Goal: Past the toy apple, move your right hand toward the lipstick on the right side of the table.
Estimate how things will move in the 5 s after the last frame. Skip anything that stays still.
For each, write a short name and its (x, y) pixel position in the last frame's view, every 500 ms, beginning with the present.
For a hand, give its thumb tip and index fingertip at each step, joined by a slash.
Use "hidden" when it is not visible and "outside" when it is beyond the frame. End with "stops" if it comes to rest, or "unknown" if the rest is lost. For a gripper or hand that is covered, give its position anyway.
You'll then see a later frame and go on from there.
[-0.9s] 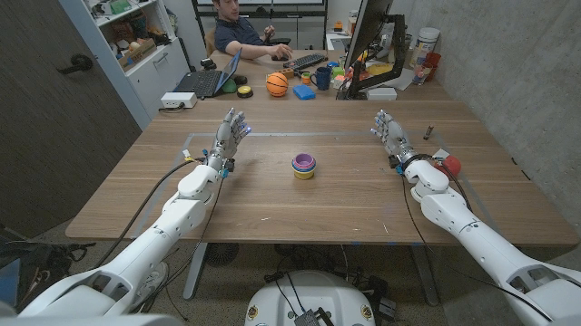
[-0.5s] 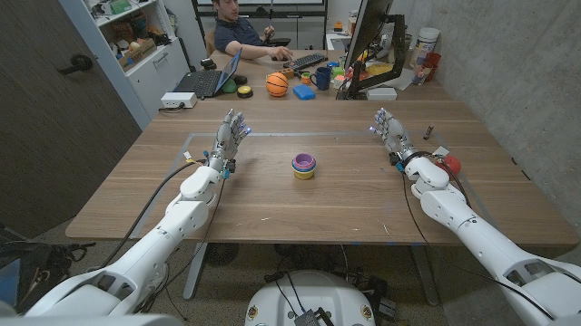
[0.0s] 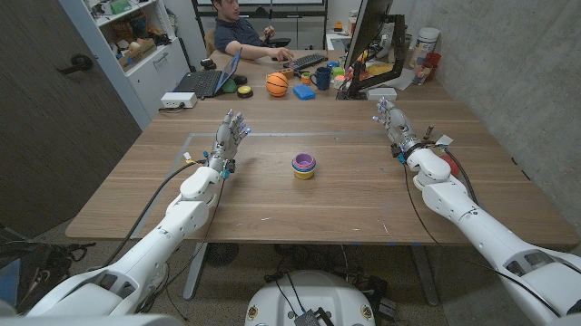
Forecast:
right robot hand: (374, 118)/(379, 105) (381, 100)/(385, 88) (388, 81)/(391, 72) (395, 63)/(398, 55) (401, 57)/(406, 45) (407, 53)/(415, 37) (415, 56)/(427, 39) (417, 61)/(433, 44) (417, 72)/(434, 54) (415, 85)/(434, 67) (412, 98)/(431, 79)

